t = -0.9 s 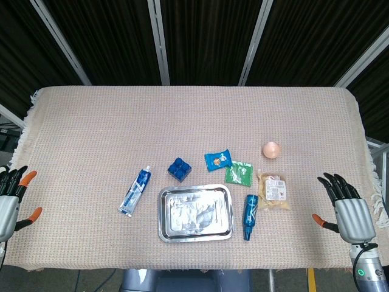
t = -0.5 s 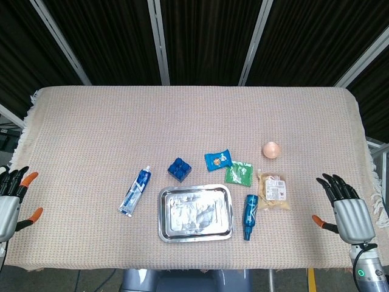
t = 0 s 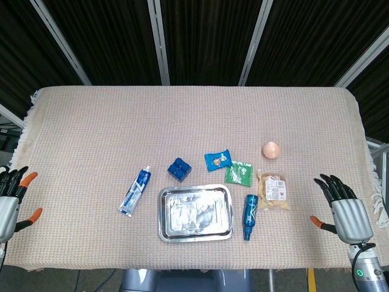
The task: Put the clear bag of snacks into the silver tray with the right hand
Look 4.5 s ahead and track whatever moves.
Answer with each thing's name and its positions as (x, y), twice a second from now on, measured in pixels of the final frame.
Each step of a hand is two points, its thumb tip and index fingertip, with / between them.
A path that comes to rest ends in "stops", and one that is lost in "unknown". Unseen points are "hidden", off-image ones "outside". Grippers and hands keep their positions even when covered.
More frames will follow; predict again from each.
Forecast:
clear bag of snacks: (274, 191) (274, 191) (274, 191) (274, 191) (272, 194) (243, 202) (214, 209) (202, 213) stops
right robot hand: (311, 217)/(314, 179) (290, 213)/(283, 173) (272, 211)/(259, 172) (272, 210)/(258, 172) (270, 209)/(261, 185) (243, 214)/(232, 194) (218, 220)/(200, 200) (209, 226)/(177, 199) (224, 212)/(194, 181) (273, 196)/(263, 158)

